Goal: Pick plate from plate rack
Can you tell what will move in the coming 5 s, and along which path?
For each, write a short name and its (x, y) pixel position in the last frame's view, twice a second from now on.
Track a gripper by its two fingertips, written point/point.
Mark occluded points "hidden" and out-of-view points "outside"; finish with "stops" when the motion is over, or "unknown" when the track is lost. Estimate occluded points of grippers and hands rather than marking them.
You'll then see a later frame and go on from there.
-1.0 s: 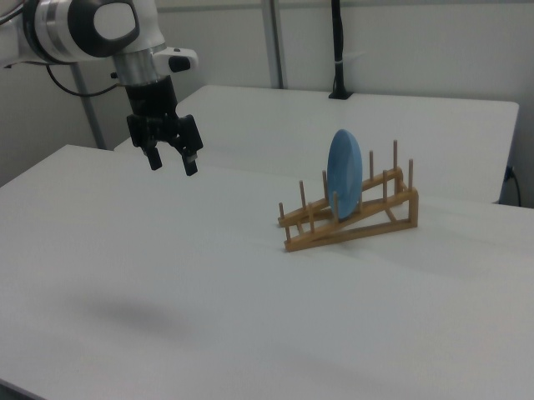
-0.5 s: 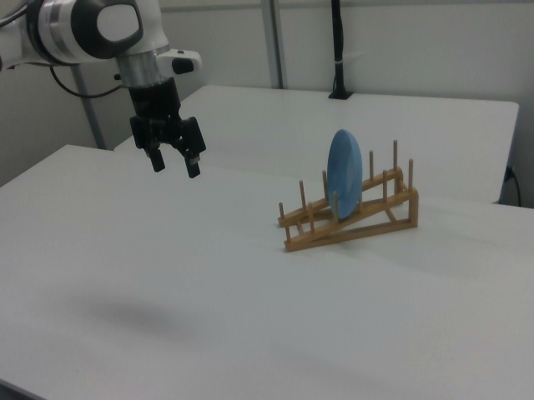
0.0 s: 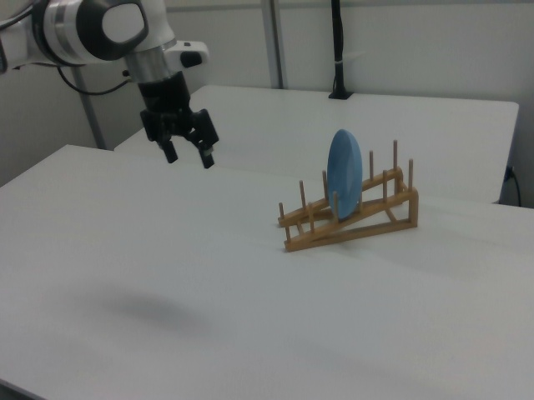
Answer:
blue plate: (345, 174) (345, 174) (345, 174) (345, 174) (345, 173) (346, 168) (339, 160) (325, 150) (312, 141) (273, 172) (218, 230)
gripper: (208, 167)/(174, 162) (282, 150)/(248, 146) (338, 152)/(305, 149) (360, 155)/(336, 153) (360, 160)/(347, 160) (362, 161)/(355, 161) (360, 160)/(358, 161) (367, 136)/(365, 136) (355, 129)/(353, 129) (302, 167)/(300, 166) (254, 225)/(252, 224)

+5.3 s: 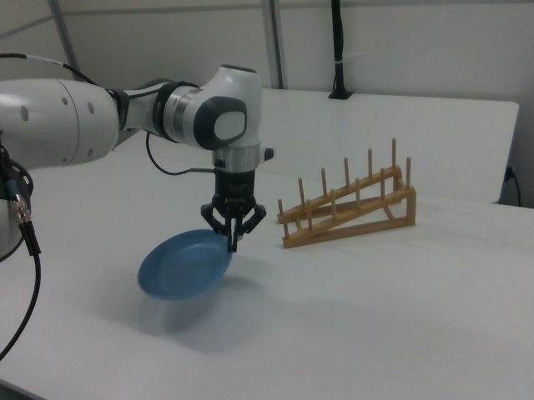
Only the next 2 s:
blue plate: (185, 264) (170, 280) (161, 289) stops
gripper: (233, 252)/(231, 252) (211, 270)/(209, 270) (216, 261)/(197, 261) (220, 204)/(179, 203) (193, 162)/(158, 157)

